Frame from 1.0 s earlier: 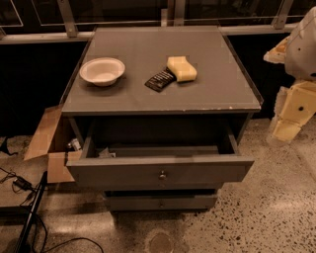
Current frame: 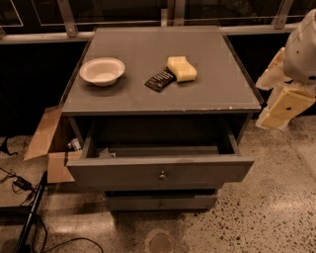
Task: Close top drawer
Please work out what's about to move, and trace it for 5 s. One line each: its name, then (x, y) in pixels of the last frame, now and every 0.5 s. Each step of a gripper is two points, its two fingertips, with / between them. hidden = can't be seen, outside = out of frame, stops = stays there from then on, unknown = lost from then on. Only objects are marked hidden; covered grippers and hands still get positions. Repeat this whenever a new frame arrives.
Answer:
grey top drawer: (160, 149) (160, 149) (160, 149) (160, 149) (160, 149) (160, 149) (160, 149) (160, 149) (160, 149) (160, 148) (160, 143)
robot gripper: (257, 85)/(258, 125) (239, 129)/(240, 142) (225, 153)/(227, 157) (214, 167)/(215, 171) (202, 181)/(203, 184) (197, 184)/(198, 188) (193, 187)/(193, 191) (190, 183)/(190, 186) (187, 178)/(187, 182) (184, 174)/(184, 178) (183, 168)/(183, 171)

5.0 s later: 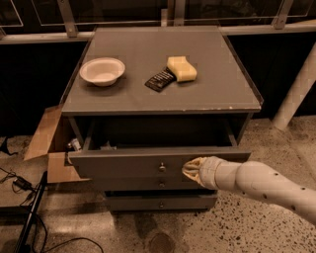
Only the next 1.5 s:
grey top drawer: (160, 143) (160, 137) (159, 133) (159, 131)
robot gripper: (183, 168)/(183, 171) (179, 161)/(179, 164) (174, 155)/(174, 159) (173, 155)/(173, 158)

